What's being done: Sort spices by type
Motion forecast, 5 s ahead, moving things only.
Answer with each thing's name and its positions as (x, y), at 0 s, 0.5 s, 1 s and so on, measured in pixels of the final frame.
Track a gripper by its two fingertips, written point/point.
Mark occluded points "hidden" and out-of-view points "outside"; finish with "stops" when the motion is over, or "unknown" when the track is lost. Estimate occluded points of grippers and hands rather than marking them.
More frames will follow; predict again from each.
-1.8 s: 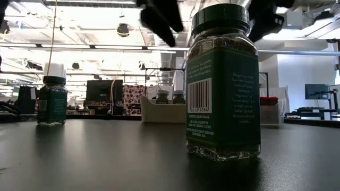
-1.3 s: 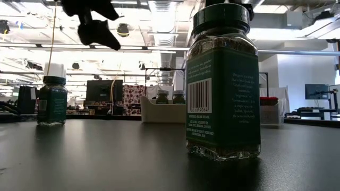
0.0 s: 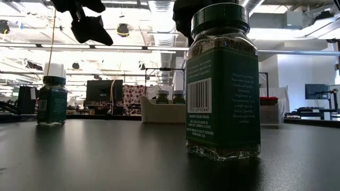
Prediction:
robot's left gripper: (110, 41)/(102, 13) (110, 41)/(101, 13) (110, 41)/(101, 14) (108, 43)/(99, 17) (107, 44)/(98, 18) (107, 44)/(99, 18) (108, 44)/(99, 18) (107, 44)/(100, 18) (107, 44)/(99, 18) (109, 45)/(102, 20) (109, 45)/(102, 20)
robot's right gripper: (185, 80)/(207, 90) (187, 90)/(212, 101) (189, 92)/(211, 103) (189, 102)/(209, 111) (200, 97)/(213, 103) (258, 34)/(255, 48) outside outside outside outside outside

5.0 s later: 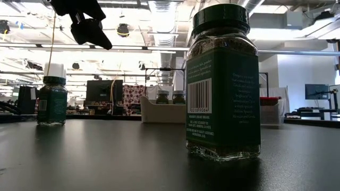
robot's right gripper: outside outside outside outside outside outside outside outside outside outside outside/(318, 13)

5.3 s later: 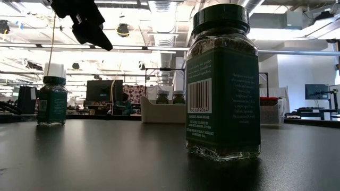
robot's left gripper: (109, 46)/(101, 24) (110, 46)/(102, 24) (110, 51)/(120, 30) (100, 53)/(120, 41) (91, 59)/(111, 49) (56, 66)/(77, 67) (61, 64)/(76, 65) (60, 65)/(76, 65) (46, 71)/(62, 75) (39, 86)/(53, 90) (45, 89)/(51, 90)
robot's right gripper: outside/(285, 4) (249, 10)/(253, 33) (249, 40)/(260, 49) (256, 51)/(262, 53) (250, 50)/(256, 54) (240, 48)/(250, 53) (236, 45)/(247, 52) (235, 45)/(246, 52) stops

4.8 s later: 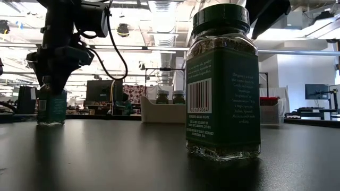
green-labeled glass spice jar with green cap: (52, 101) (52, 100) (48, 100) (90, 97) (124, 89) (142, 89) (156, 90) (160, 93) (161, 97) (162, 100) (163, 100)
robot's left gripper: (44, 89)/(53, 91) (47, 89)/(45, 88) (57, 91)/(38, 87) (94, 87)/(77, 89) (128, 86)/(111, 88) (163, 65)/(150, 68) (161, 83)/(149, 85) (160, 88)/(148, 89) (162, 95)/(150, 96) (165, 96)/(151, 97) (165, 96)/(152, 97)
robot's right gripper: (234, 45)/(246, 53) (232, 44)/(248, 54) (233, 45)/(248, 54) (232, 44)/(247, 54) (228, 43)/(244, 53) (223, 48)/(240, 56) (222, 50)/(240, 58) (222, 51)/(239, 57) (224, 52)/(241, 58) stops

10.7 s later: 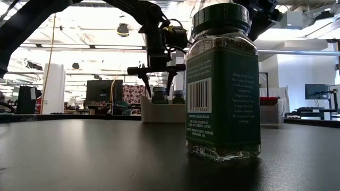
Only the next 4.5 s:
robot's left gripper: (164, 96)/(148, 97) (169, 88)/(153, 90) (152, 65)/(134, 66) (139, 50)/(123, 41) (117, 75)/(102, 63) (116, 66)/(112, 55) (115, 67)/(112, 55) (116, 66)/(116, 54) (116, 65)/(115, 54) (111, 46)/(114, 37)
robot's right gripper: (224, 53)/(241, 58) (224, 53)/(241, 58) (220, 50)/(237, 56) (218, 49)/(235, 56) (212, 44)/(230, 54) (206, 41)/(225, 52) (211, 48)/(229, 56) (227, 56)/(248, 65) (185, 49)/(203, 73) (199, 64)/(214, 78)

